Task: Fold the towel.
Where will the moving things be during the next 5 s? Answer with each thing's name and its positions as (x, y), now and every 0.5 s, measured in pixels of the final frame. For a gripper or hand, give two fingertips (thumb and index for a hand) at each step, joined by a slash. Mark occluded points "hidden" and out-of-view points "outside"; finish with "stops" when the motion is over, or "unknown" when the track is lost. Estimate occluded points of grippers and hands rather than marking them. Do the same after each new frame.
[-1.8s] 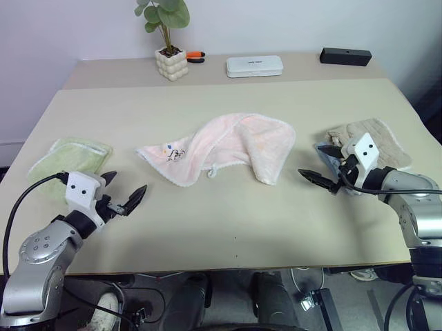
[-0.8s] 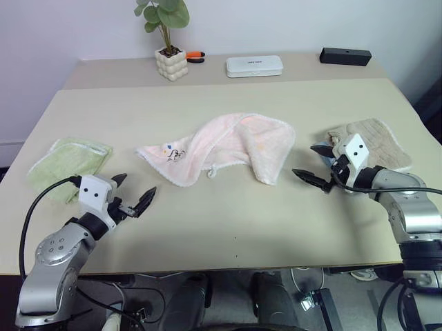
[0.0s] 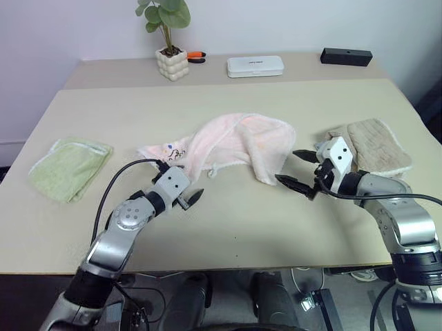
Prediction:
pink towel: (224, 148) (224, 148) (215, 154) (206, 160) (200, 163) (197, 169) (197, 172) (198, 172) (197, 92) (199, 126) (203, 170)
left gripper: (184, 166)/(204, 189) (185, 173)/(189, 176) (170, 187)/(173, 190) (154, 201)/(158, 204) (150, 208)/(154, 211) (143, 211)/(148, 214) (141, 211)/(145, 214) (144, 211)/(148, 214) (85, 61)/(88, 64) (92, 119)/(94, 122) (105, 178)/(108, 182)
right gripper: (292, 152)/(274, 175) (293, 153)/(273, 175) (285, 143)/(270, 159) (277, 134)/(267, 143) (273, 127)/(270, 131) (277, 154)/(275, 157) (278, 167)/(275, 171) (275, 155)/(269, 159) (307, 51)/(305, 53) (301, 112)/(298, 116) (299, 163)/(296, 168)

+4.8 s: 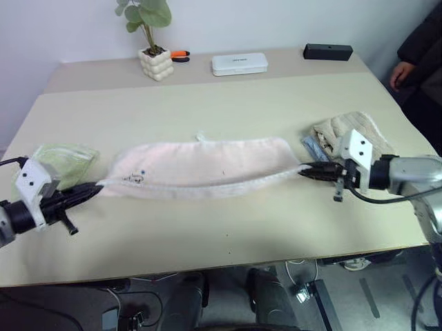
pink towel: (202, 169) (205, 171) (209, 174) (209, 174) (209, 174) (209, 174) (211, 174) (213, 175) (203, 177) stops
left gripper: (100, 183)/(104, 186) (112, 172)/(115, 175) (124, 161)/(127, 163) (156, 168)/(161, 177) (193, 177)/(202, 196) (223, 184)/(235, 210) (221, 187)/(233, 213) (220, 190)/(231, 215) (218, 187)/(231, 211) (207, 185)/(222, 207) (183, 191)/(201, 204)
right gripper: (300, 167)/(298, 172) (298, 157)/(294, 162) (296, 146)/(291, 152) (291, 156)/(287, 161) (285, 166)/(285, 172) (283, 170)/(285, 175) (282, 164)/(284, 169) (282, 158)/(283, 162) (241, 177)/(236, 183) (253, 160)/(241, 176) (233, 169)/(231, 177)
human hand: (397, 86)/(396, 92) (395, 85)/(394, 90) (394, 84)/(392, 89) (393, 84)/(392, 89) (397, 87)/(395, 91) (399, 90)/(398, 94) (395, 86)/(393, 91) (390, 82)/(388, 87) (394, 84)/(393, 89) (399, 86)/(397, 92) (419, 100)/(417, 106)

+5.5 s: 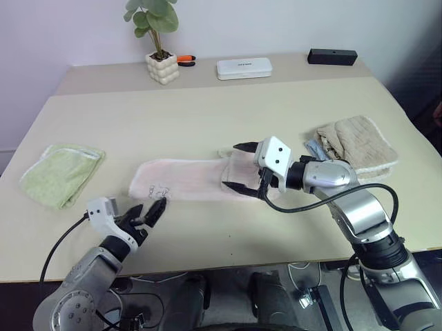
pink towel: (204, 178) (207, 177) (206, 176) (202, 175) (201, 175) (202, 176) (204, 176) (204, 177) (212, 176) (122, 122) (55, 102)
left gripper: (144, 204)/(166, 197) (140, 179)/(144, 176) (174, 179)/(177, 177) (214, 174)/(217, 175) (222, 174)/(225, 176) (205, 172)/(208, 174) (188, 171)/(191, 173) (168, 166)/(172, 167) (189, 181)/(192, 182) (112, 131)/(115, 130) (68, 109)/(77, 109)
right gripper: (233, 146)/(222, 181) (222, 163)/(213, 200) (232, 166)/(222, 200) (244, 164)/(232, 196) (246, 166)/(234, 193) (235, 168)/(226, 187) (224, 170)/(218, 181) (232, 162)/(221, 187) (231, 167)/(220, 203) (229, 169)/(218, 205) (243, 164)/(230, 198)

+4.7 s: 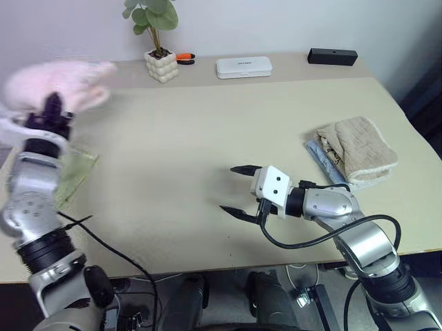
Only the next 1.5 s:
pink towel: (59, 86) (53, 113) (47, 139) (43, 161)
left gripper: (52, 95)/(56, 92) (78, 118)/(90, 120) (103, 141)/(125, 148) (123, 159)/(153, 170)
right gripper: (230, 169)/(219, 205) (251, 160)/(237, 192) (272, 152)/(255, 179) (289, 145)/(270, 169)

